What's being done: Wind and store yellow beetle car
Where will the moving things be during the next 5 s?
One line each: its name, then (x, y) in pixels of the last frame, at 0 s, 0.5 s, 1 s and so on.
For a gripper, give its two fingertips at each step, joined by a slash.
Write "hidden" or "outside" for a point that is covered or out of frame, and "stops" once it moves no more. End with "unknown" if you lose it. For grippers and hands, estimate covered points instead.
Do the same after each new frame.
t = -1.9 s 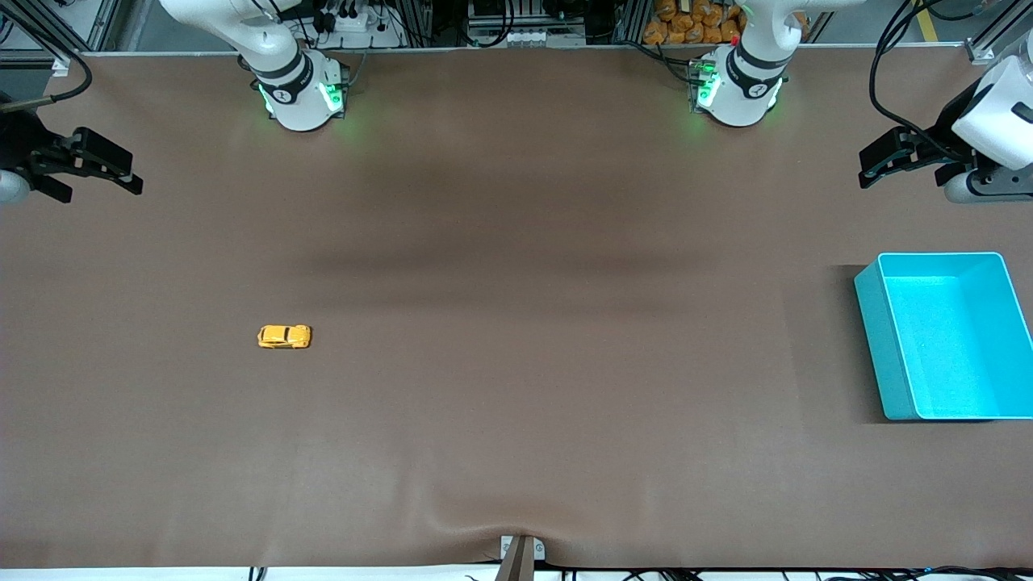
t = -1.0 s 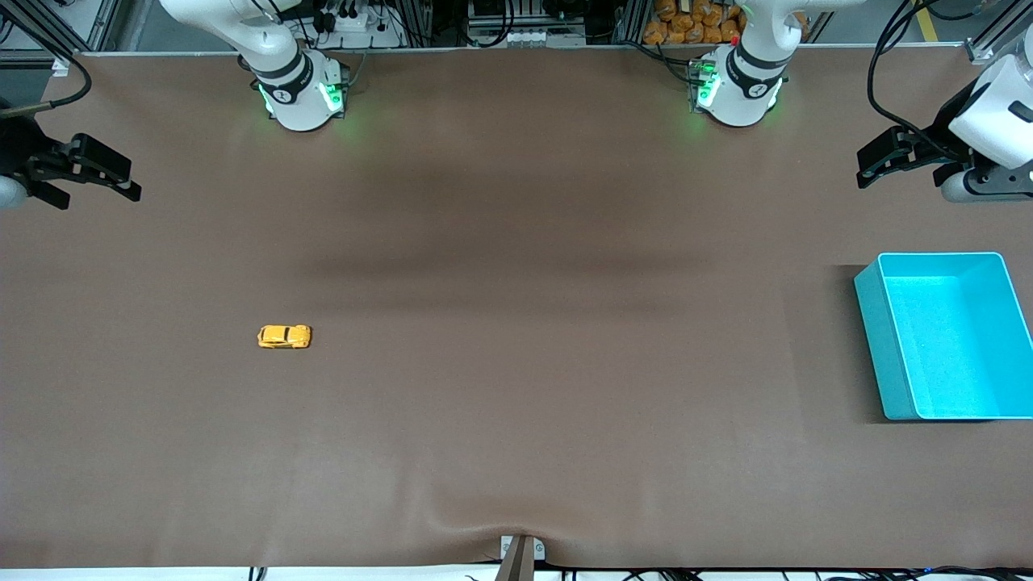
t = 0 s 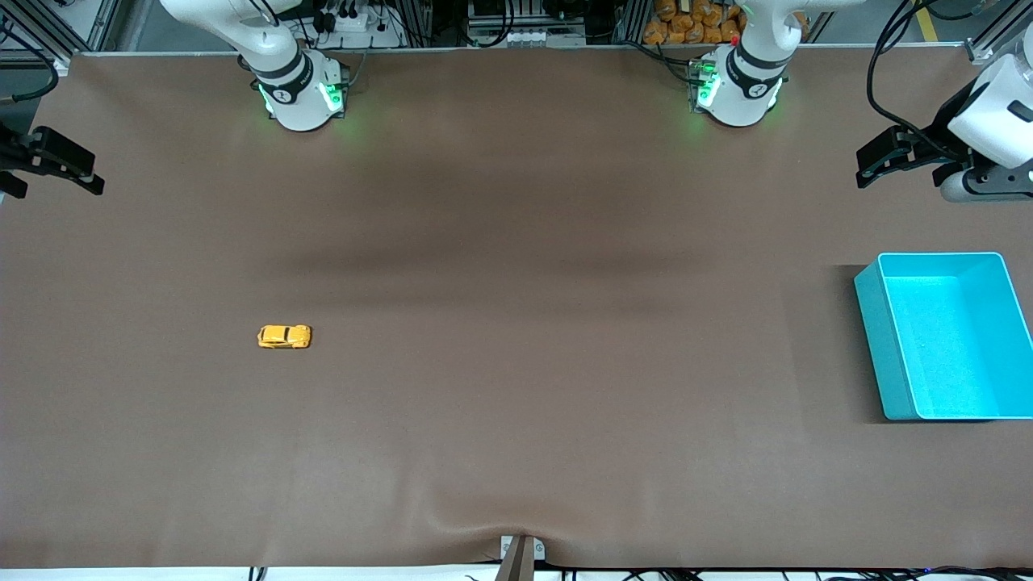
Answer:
robot's right gripper: (29, 192)/(100, 188) (66, 229)/(135, 209) (121, 270)/(181, 239) (192, 312)/(231, 267) (235, 330)/(253, 285) (251, 347)/(261, 307) (257, 350)/(265, 316) (267, 352)/(273, 322) (270, 350)/(275, 324) (272, 352)/(277, 326) (280, 351)/(284, 328)

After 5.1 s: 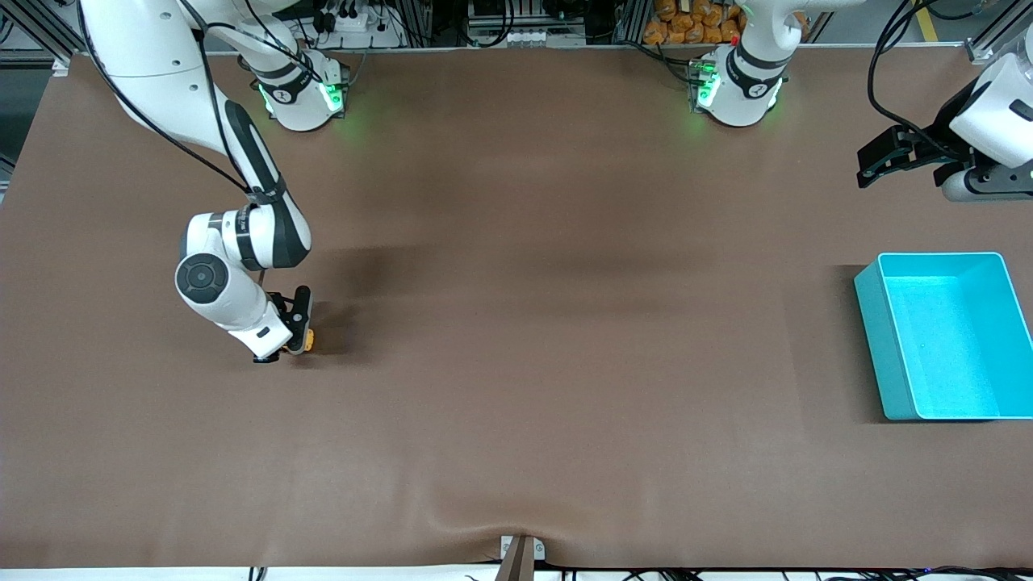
yellow beetle toy car: (289, 339) (286, 340) (274, 342) (254, 341) (232, 341) (208, 340) (185, 338) (223, 339) (380, 343) (651, 338) (828, 320)
robot's right gripper: (280, 351)/(284, 329) (280, 349)/(283, 331) (267, 350)/(271, 332) (244, 350)/(248, 332) (224, 350)/(227, 332) (194, 350)/(198, 332) (168, 347)/(173, 329) (146, 360)/(152, 327) (103, 382)/(114, 334) (54, 375)/(69, 322) outside/(29, 298)

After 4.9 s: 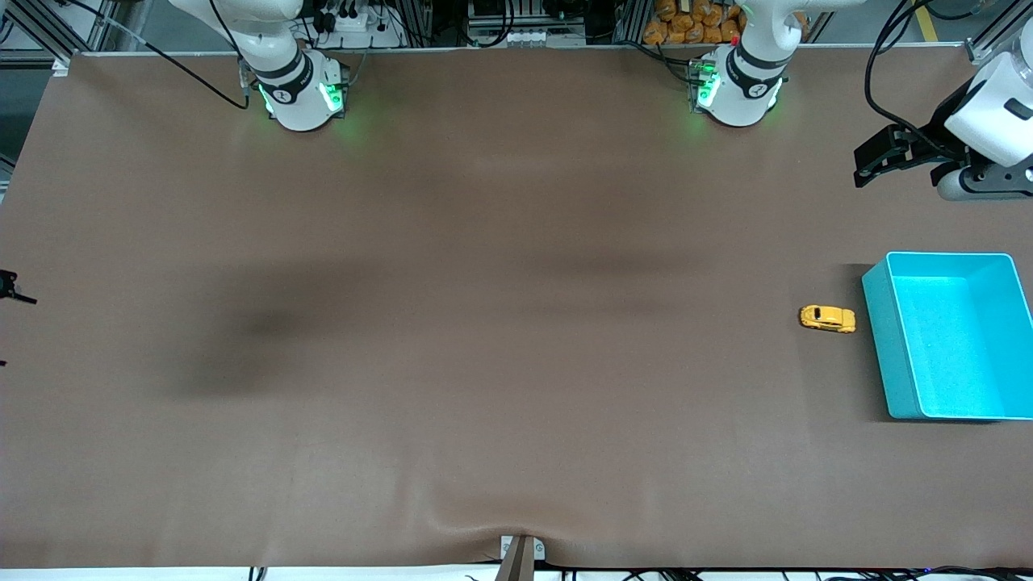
robot's left gripper: (860, 180)/(930, 179) (867, 183)/(937, 181) (893, 201)/(959, 194) (921, 255)/(980, 241) (895, 302)/(942, 279) (868, 320)/(891, 283) (860, 335)/(859, 292) (857, 337)/(852, 295) (827, 336)/(826, 295) (825, 336)/(826, 296) (823, 330)/(824, 306)
robot's right gripper: (2, 363)/(30, 306) outside/(35, 281) outside/(54, 262) (1, 255)/(70, 235) (48, 230)/(114, 222) (42, 227)/(108, 222) (28, 226)/(98, 219) stops

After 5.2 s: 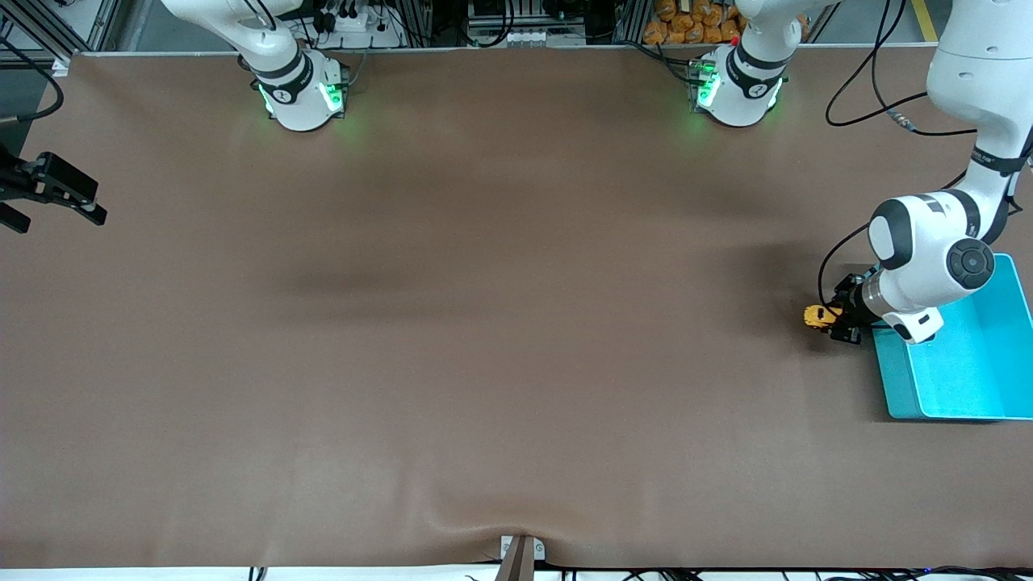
yellow beetle toy car: (831, 320) (853, 318) (908, 317) (970, 323) (962, 331) (954, 339) (945, 342) (934, 337) stops
robot's left gripper: (825, 330)/(826, 310) (841, 328)/(846, 307) (896, 324)/(908, 306) (968, 327)/(987, 315) (970, 339)/(993, 333) (952, 345)/(975, 342) (930, 339)/(952, 338) (920, 334)/(942, 333) (927, 335)/(973, 334) (938, 316)/(990, 313) (877, 282)/(931, 274)
robot's right gripper: (31, 227)/(102, 219) (30, 227)/(101, 220) (32, 228)/(103, 220) (32, 228)/(103, 220) (32, 228)/(103, 220) (34, 227)/(104, 219) (36, 226)/(106, 218) (40, 223)/(109, 214) (52, 222)/(121, 212) stops

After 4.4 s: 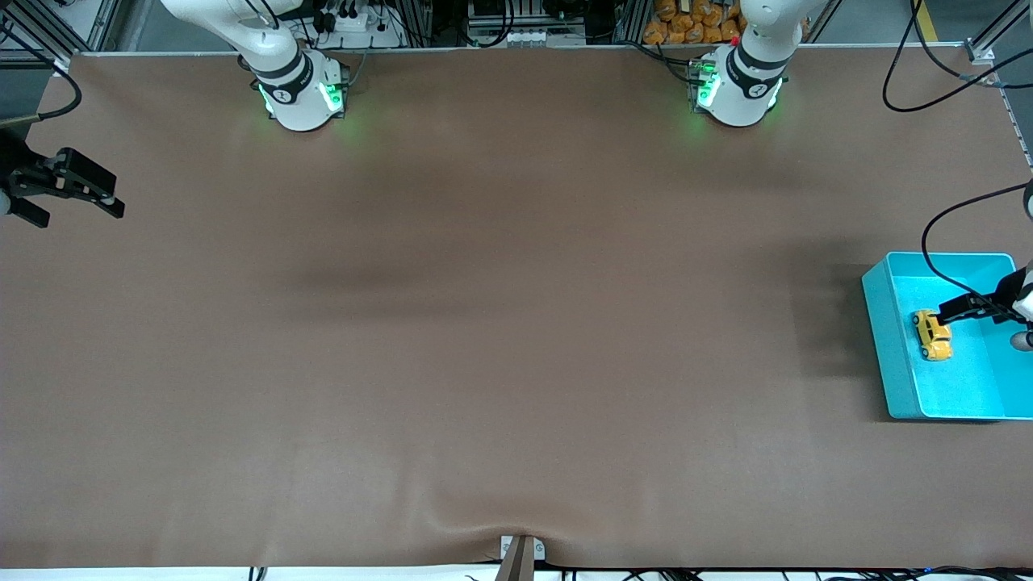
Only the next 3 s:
robot's left gripper: (941, 322)/(992, 320) (897, 294)/(950, 287) (849, 238)/(908, 232) (872, 182)/(940, 180) (894, 163)/(966, 161) stops

